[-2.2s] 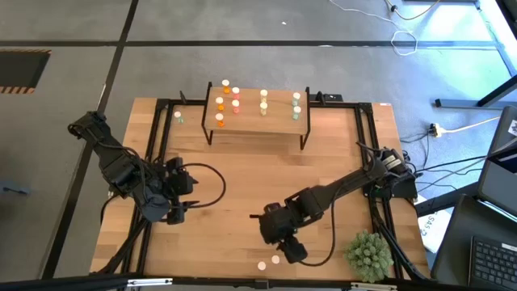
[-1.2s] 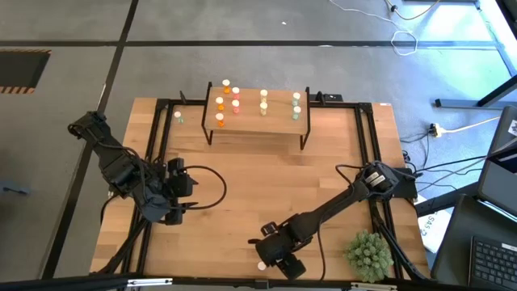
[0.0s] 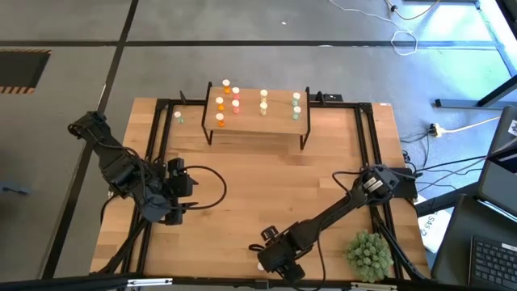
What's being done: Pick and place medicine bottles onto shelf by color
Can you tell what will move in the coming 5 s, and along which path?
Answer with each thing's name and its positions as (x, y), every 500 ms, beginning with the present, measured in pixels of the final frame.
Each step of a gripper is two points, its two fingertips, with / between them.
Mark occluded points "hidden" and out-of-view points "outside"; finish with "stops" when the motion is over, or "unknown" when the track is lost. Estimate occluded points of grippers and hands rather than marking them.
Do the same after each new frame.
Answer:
robot's left gripper: (199, 186)/(198, 204) (199, 186)/(198, 204) (199, 186)/(198, 204) (199, 186)/(198, 204) (199, 186)/(198, 204) (203, 177)/(204, 195) (207, 165)/(210, 182) stops
robot's right gripper: (278, 267)/(272, 256) (276, 265)/(273, 259) (270, 258)/(268, 252) (264, 241)/(264, 235) (252, 196)/(254, 190) (257, 141)/(261, 136) (263, 126)/(267, 123) (262, 123)/(265, 119) (261, 125)/(265, 121) (258, 125)/(263, 120) (258, 122)/(264, 116)

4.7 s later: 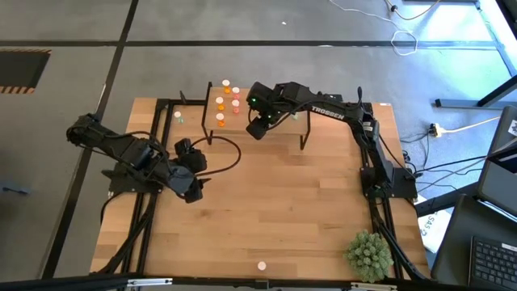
robot's left gripper: (208, 163)/(211, 179) (207, 162)/(211, 179) (196, 156)/(201, 172) (190, 153)/(196, 168) (189, 155)/(193, 171) (188, 173)/(188, 190) (187, 180)/(185, 197) stops
robot's right gripper: (258, 126)/(264, 119) (260, 119)/(267, 113) (271, 129)/(275, 118) (276, 188)/(272, 175) (275, 227)/(271, 214) (266, 259)/(261, 246) (267, 271)/(262, 259) (267, 269)/(261, 258) (267, 269)/(260, 259) (264, 271)/(257, 261) (262, 269)/(258, 263)

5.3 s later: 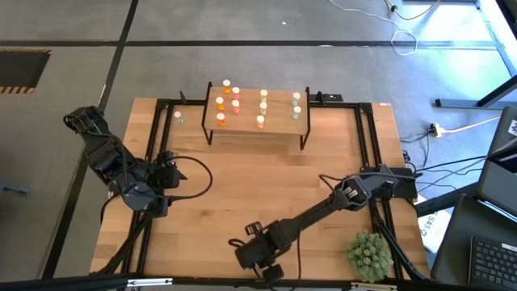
robot's left gripper: (188, 181)/(185, 199) (187, 180)/(185, 198) (192, 170)/(192, 187) (196, 155)/(199, 172) (196, 149)/(201, 165) (196, 148)/(201, 164) (196, 149)/(201, 165) (196, 150)/(201, 166) (196, 149)/(201, 165) (198, 148)/(203, 164) (190, 132)/(198, 146)
robot's right gripper: (259, 260)/(256, 254) (245, 229)/(245, 222) (235, 178)/(237, 172) (234, 133)/(237, 128) (237, 121)/(240, 116) (239, 121)/(242, 116) (239, 122)/(242, 117) (239, 122)/(242, 117) (238, 123)/(241, 116) (237, 121)/(241, 115) (243, 114)/(247, 107)

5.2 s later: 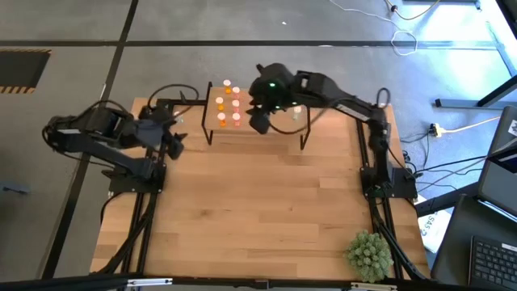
robot's left gripper: (180, 123)/(190, 135) (164, 116)/(179, 120) (167, 112)/(181, 115) (169, 111)/(181, 116) (172, 103)/(184, 109) (176, 107)/(186, 114) (178, 106)/(188, 112) (176, 108)/(187, 114) stops
robot's right gripper: (247, 112)/(251, 104) (260, 116)/(262, 107) (265, 133)/(266, 123) (269, 141)/(269, 130) (265, 138)/(266, 128) stops

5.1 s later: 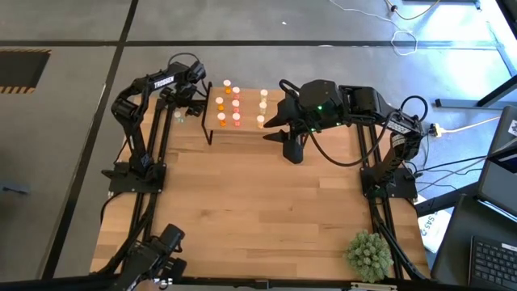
green bottle with white cap: (179, 117) (179, 117) (179, 117) (179, 117) (179, 117) (178, 115) (177, 105) hidden hidden (188, 118) (203, 126)
robot's left gripper: (176, 110)/(186, 115) (176, 112)/(186, 118) (174, 113)/(183, 121) (174, 113)/(182, 120) (176, 114)/(180, 118) (176, 114)/(179, 118) (171, 105)/(175, 108) (165, 89)/(170, 93) (168, 91)/(174, 95) (185, 107)/(189, 112) (198, 122)/(201, 127)
robot's right gripper: (264, 137)/(264, 127) (263, 137)/(264, 126) (262, 136)/(263, 126) (262, 136)/(263, 125) (262, 136)/(263, 125) (262, 136)/(263, 125) (262, 136)/(263, 126) (263, 137)/(263, 126) (261, 138)/(261, 127) (251, 139)/(251, 128) (247, 133)/(247, 123)

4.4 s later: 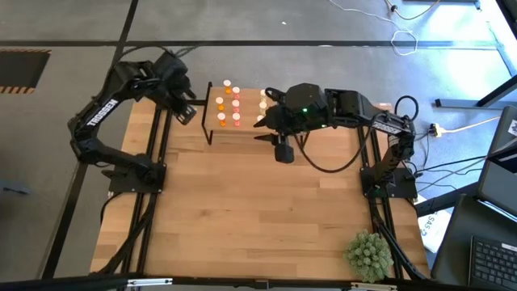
green bottle with white cap: (185, 116) (202, 124) (208, 136) (213, 147) (219, 159) stops
robot's left gripper: (182, 105)/(187, 109) (196, 119)/(200, 123) (212, 135)/(215, 140) (215, 146)/(217, 152) (216, 155)/(217, 162) (218, 153)/(219, 160) stops
robot's right gripper: (255, 138)/(255, 127) (247, 134)/(247, 123) (250, 135)/(251, 125) (241, 141)/(241, 130) (231, 153)/(230, 142) (227, 160)/(226, 150) (226, 162)/(225, 153) (224, 166)/(223, 156) stops

